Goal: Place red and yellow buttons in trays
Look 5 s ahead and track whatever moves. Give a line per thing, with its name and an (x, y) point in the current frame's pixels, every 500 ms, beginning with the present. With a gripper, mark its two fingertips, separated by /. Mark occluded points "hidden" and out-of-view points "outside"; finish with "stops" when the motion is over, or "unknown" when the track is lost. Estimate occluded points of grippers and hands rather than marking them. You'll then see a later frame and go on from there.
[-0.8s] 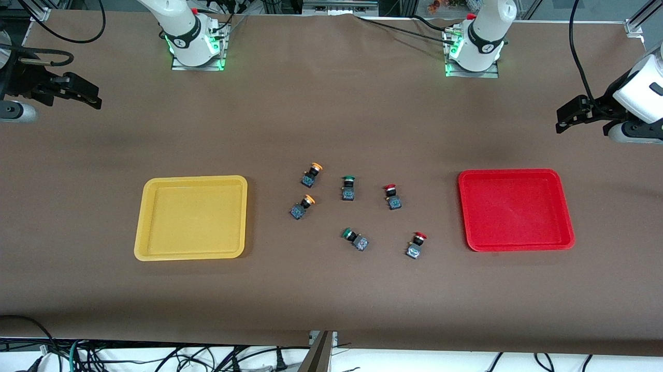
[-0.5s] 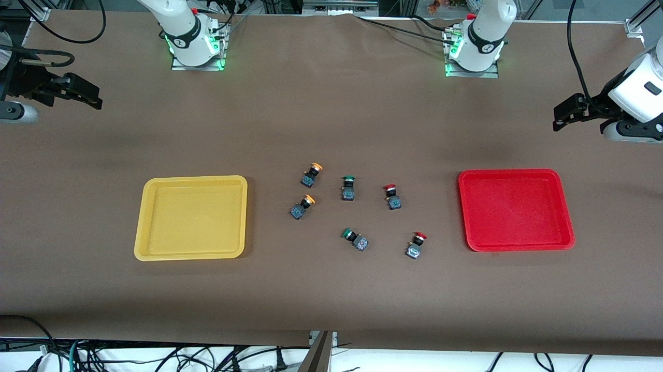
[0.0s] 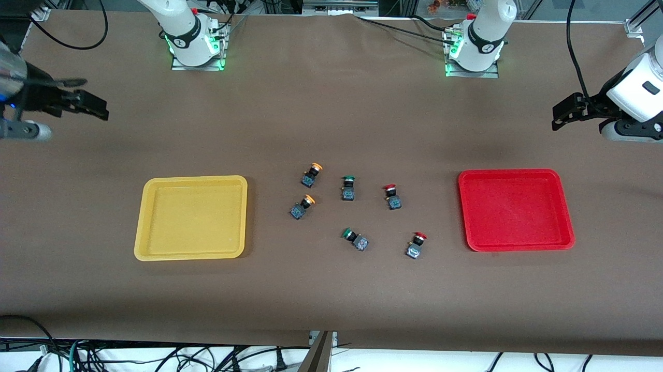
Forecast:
yellow push button: (301, 207) (301, 207) (301, 207) (301, 207) (301, 207) (259, 206) (213, 206) (192, 205) hidden (177, 205) (177, 205)
red push button: (415, 245) (415, 245) (415, 245) (415, 245) (415, 245) hidden hidden hidden hidden (506, 211) (506, 211)
robot's left gripper: (554, 127)/(597, 129) (516, 136)/(554, 141) (493, 150)/(530, 157) (437, 218)/(468, 220) (403, 247)/(430, 252) (410, 251)/(423, 255) (475, 228)/(488, 234) (499, 210)/(514, 219) (456, 206)/(484, 213) (387, 203)/(414, 201) (392, 199)/(409, 198)
robot's right gripper: (63, 114)/(105, 117) (119, 159)/(154, 166) (219, 190)/(244, 208) (271, 203)/(289, 222) (288, 198)/(307, 215) (291, 210)/(300, 217) (207, 211)/(219, 215) (171, 209)/(183, 211) (199, 202)/(226, 209) (273, 187)/(297, 199) (298, 178)/(320, 190)

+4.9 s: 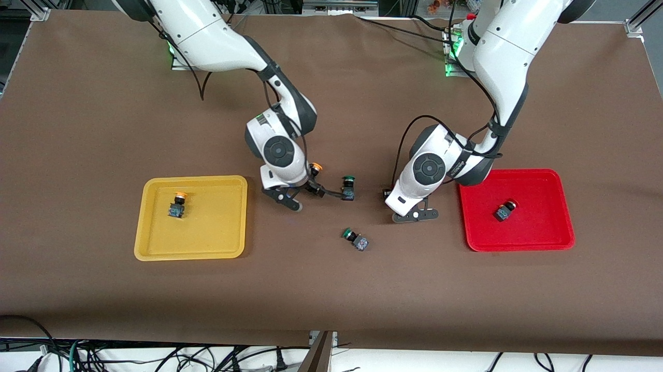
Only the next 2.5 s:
yellow push button: (311, 175) (313, 176) (262, 189) (206, 202) stops
robot's left gripper: (390, 199)/(410, 197) (410, 203)/(422, 201) (509, 200)/(523, 202) (542, 203)/(555, 207) (549, 194)/(582, 203) (582, 146)/(629, 149)
robot's right gripper: (294, 180)/(316, 193) (307, 179)/(318, 185) (245, 199)/(257, 203) (199, 206)/(215, 209) (141, 189)/(174, 192) (67, 121)/(107, 125)

